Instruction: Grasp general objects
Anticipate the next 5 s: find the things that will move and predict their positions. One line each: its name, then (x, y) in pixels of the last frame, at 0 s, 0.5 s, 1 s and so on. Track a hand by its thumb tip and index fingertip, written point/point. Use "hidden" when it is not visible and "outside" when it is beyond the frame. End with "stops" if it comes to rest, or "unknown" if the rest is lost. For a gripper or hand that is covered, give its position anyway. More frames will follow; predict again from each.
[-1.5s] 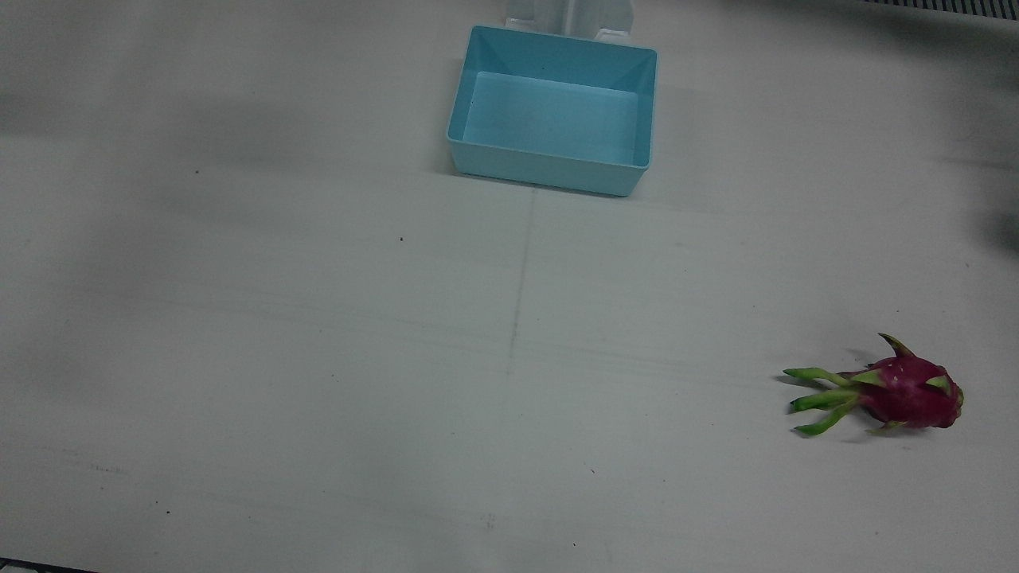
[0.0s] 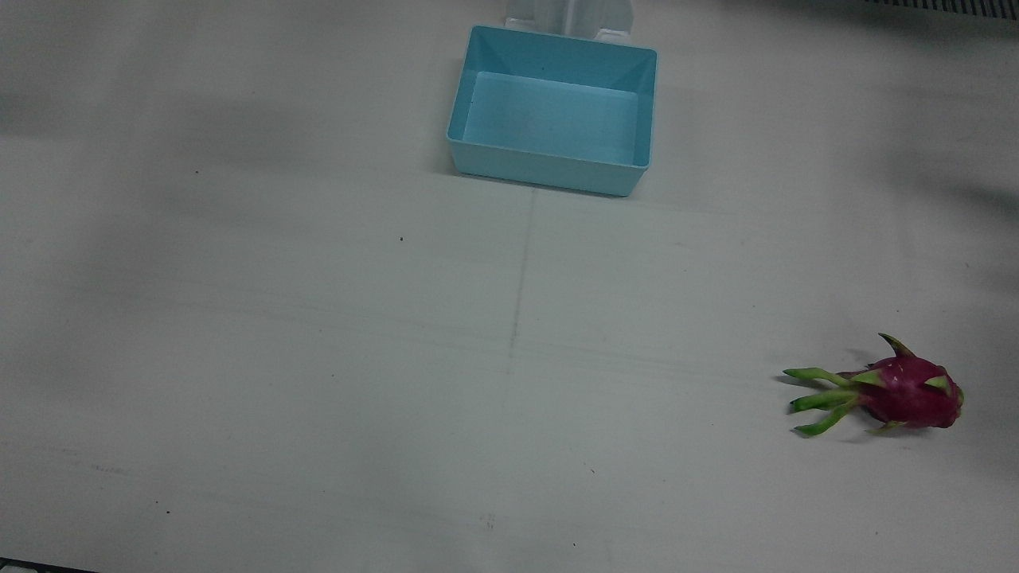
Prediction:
pink dragon fruit: (893, 393) (893, 393) (893, 393) (893, 393) (893, 393) (893, 393) (895, 392) (896, 392) (893, 385) (889, 378) (881, 366)
white five-fingered robot hand: outside outside (938, 274)/(958, 384) (929, 303)/(922, 407) (920, 332)/(886, 429) (911, 360)/(852, 450) (908, 361)/(847, 444) (905, 363)/(843, 438) (900, 358)/(844, 419) (895, 353)/(847, 398) (886, 344)/(844, 374)

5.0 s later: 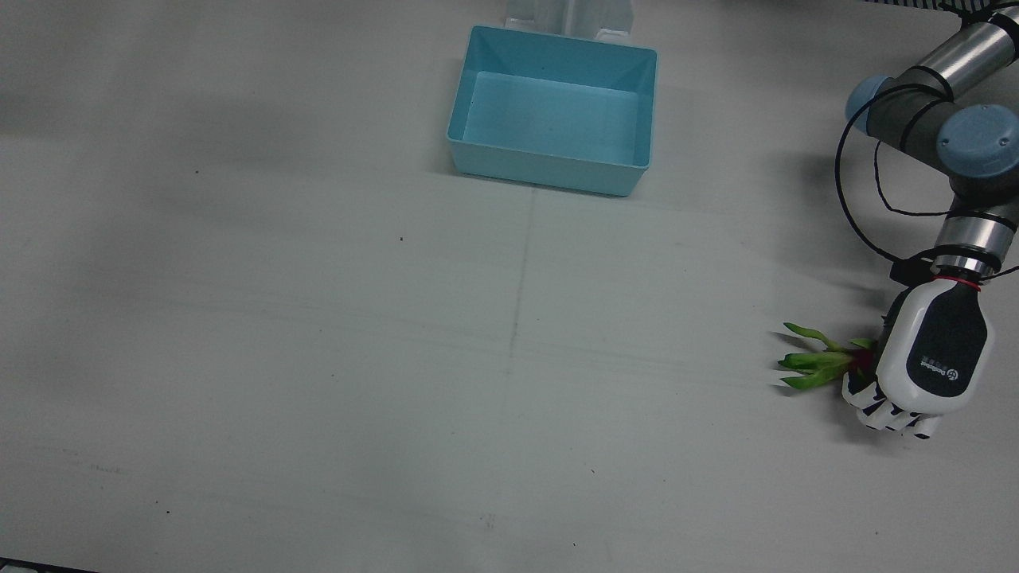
pink dragon fruit: (885, 371) (817, 300) (749, 230) (680, 160) (652, 117) (627, 77) (603, 43) (600, 82) (599, 96) stops
white five-fingered robot hand: (890, 349)/(849, 379) (825, 281)/(779, 303) (761, 214)/(709, 227) (696, 147)/(639, 151) (661, 103)/(602, 99) (628, 61)/(568, 50) (600, 25)/(537, 7) (610, 52)/(543, 30) (694, 168)/(644, 160) (816, 328)/(794, 344) (927, 406)/(940, 446)

